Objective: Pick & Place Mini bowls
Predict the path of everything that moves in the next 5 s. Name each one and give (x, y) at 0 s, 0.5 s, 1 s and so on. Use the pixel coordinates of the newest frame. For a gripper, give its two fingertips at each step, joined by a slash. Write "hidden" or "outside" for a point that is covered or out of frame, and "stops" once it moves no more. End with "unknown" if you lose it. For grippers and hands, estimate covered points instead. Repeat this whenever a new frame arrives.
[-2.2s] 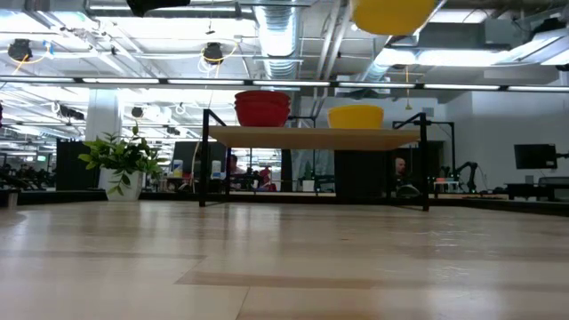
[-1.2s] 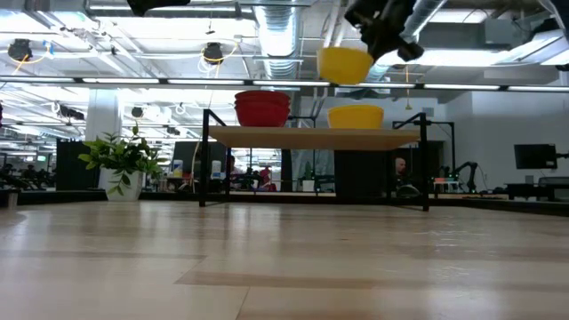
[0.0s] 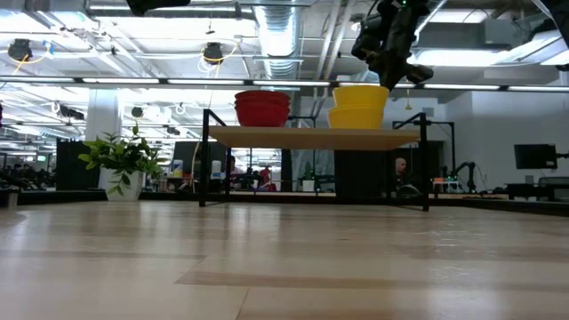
yellow mini bowl: (360, 103) (357, 105) (356, 109) (356, 113) stops
robot's left gripper: (193, 1)/outside (192, 2)/outside (192, 2)/outside (192, 2)/outside (192, 2)/outside (192, 2)/outside (192, 2)/outside (192, 2)/outside (192, 2)/outside (175, 1)/outside (162, 26)/(159, 8)
robot's right gripper: (383, 96)/(383, 96) (378, 96)/(378, 96) (376, 104)/(376, 104) (376, 104)/(376, 104) (374, 103)/(379, 105) (376, 91)/(379, 93) (373, 103)/(373, 103) (376, 107)/(376, 107) (370, 100)/(370, 100) (366, 55)/(366, 55) (381, 34)/(381, 34)

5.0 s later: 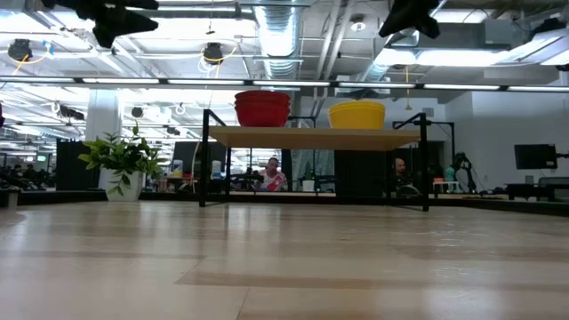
robot's left gripper: (161, 26)/(159, 7) (164, 35)/(162, 17) (165, 48)/(163, 30) (166, 47)/(163, 29) (166, 47)/(163, 29) (166, 44)/(162, 24) (166, 31)/(158, 11) (150, 39)/(142, 21) (153, 81)/(150, 68) (154, 86)/(153, 73) (154, 85)/(153, 72)
robot's right gripper: (380, 35)/(380, 35) (399, 46)/(399, 46) (416, 37)/(416, 37) (421, 24)/(421, 24) outside (451, 15)/(451, 15) (484, 0)/(484, 0) (489, 9)/(489, 9) (466, 60)/(466, 60) (453, 83)/(453, 83) (455, 82)/(455, 82)

